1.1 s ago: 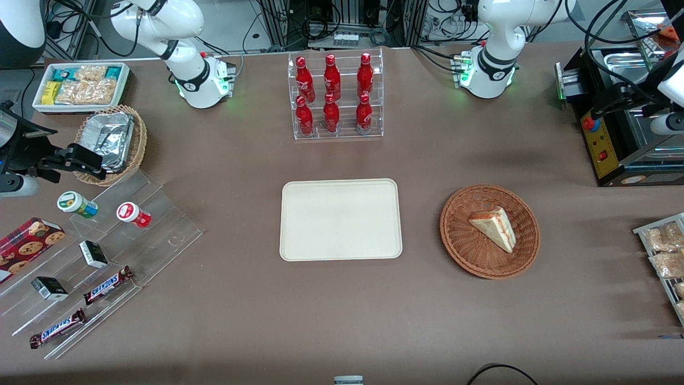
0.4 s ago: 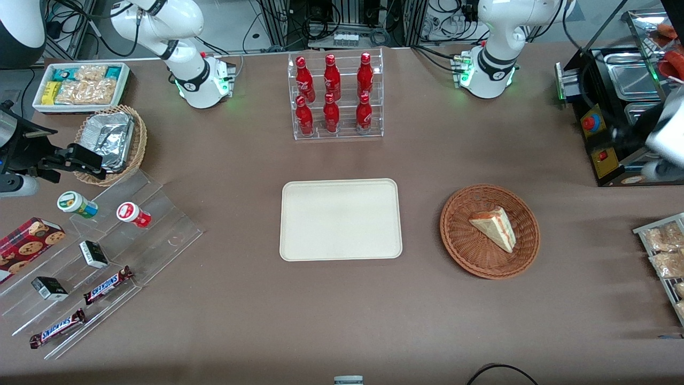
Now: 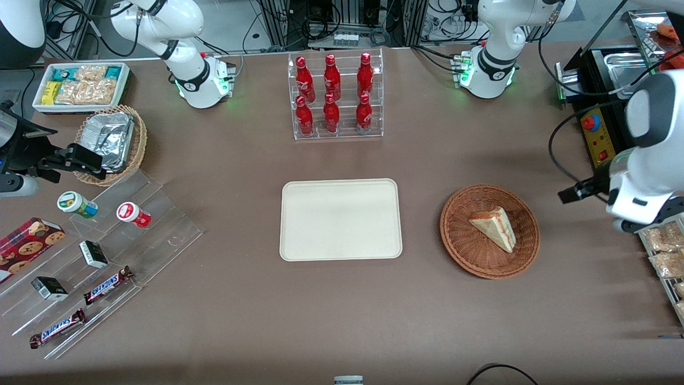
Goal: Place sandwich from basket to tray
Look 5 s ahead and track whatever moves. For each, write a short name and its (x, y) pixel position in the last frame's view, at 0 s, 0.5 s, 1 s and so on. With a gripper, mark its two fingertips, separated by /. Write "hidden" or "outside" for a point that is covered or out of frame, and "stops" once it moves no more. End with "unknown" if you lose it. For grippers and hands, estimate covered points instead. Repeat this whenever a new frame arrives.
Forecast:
triangular sandwich: (495, 228) (495, 228) (495, 228) (495, 228) (496, 227) (495, 222) (448, 218) (383, 226) (358, 230) stops
gripper: (564, 194)/(599, 178) (531, 230)/(549, 204) (496, 231)/(511, 205) (494, 226)/(508, 202) (497, 222)/(502, 211) (504, 209)/(506, 205) (440, 192)/(444, 189) (381, 207)/(385, 206) (357, 211)/(361, 210) (350, 214)/(364, 210) (391, 218)/(422, 202)

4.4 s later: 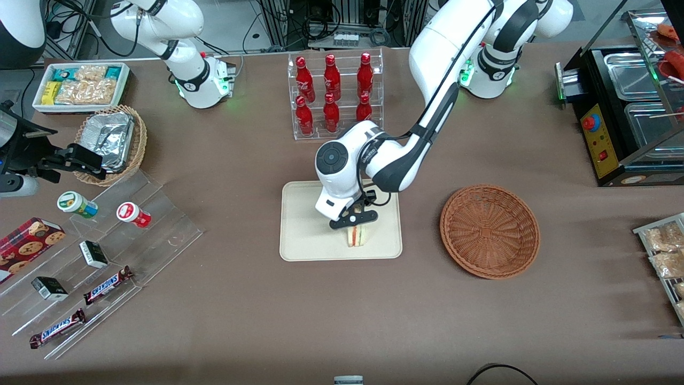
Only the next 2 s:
gripper: (353, 212)/(362, 210) (371, 219)/(400, 206) (472, 200)/(509, 180) (559, 169)/(602, 154) (624, 117)/(670, 109)

